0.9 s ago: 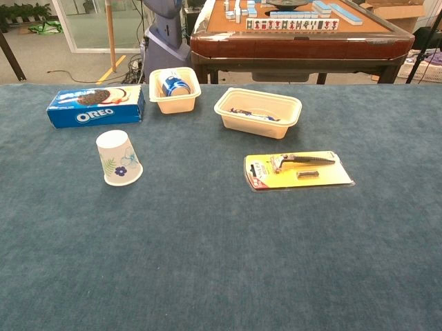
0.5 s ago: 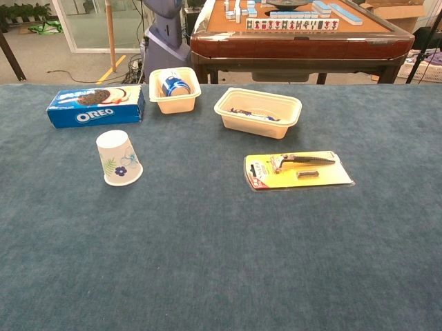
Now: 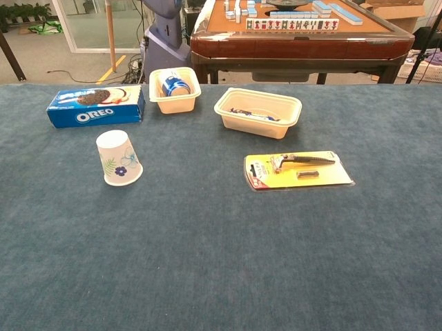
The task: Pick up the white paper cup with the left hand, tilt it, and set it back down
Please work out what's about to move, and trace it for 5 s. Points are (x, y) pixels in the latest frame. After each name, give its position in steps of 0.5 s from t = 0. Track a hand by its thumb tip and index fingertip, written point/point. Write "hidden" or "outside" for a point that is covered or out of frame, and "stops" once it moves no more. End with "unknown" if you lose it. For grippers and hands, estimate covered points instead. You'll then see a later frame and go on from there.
white floral paper cup: (119, 159) (119, 159) (119, 159) (119, 159) (118, 158) (125, 151) (137, 155) (124, 158) (112, 165) stops
left robot hand: outside (68, 137)/(93, 103) (93, 147)/(115, 120) (108, 155)/(128, 130) (112, 155)/(127, 134) (118, 147)/(128, 127) (127, 151)/(135, 132) (113, 162)/(126, 140) (89, 160)/(113, 130) (97, 166)/(125, 134) (96, 173)/(135, 148)

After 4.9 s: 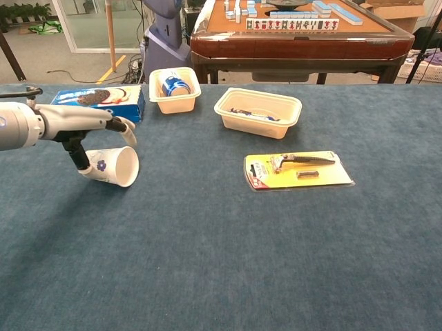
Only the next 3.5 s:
white floral paper cup: (110, 166) (111, 168) (115, 161) (114, 150) (111, 155) (96, 162) (87, 165) (86, 165)
left robot hand: (94, 172)/(135, 146) (104, 176)/(137, 154) (119, 171)/(137, 148) (117, 150)/(129, 132) (112, 153)/(122, 134) (97, 162)/(109, 128) (70, 157)/(89, 110) outside

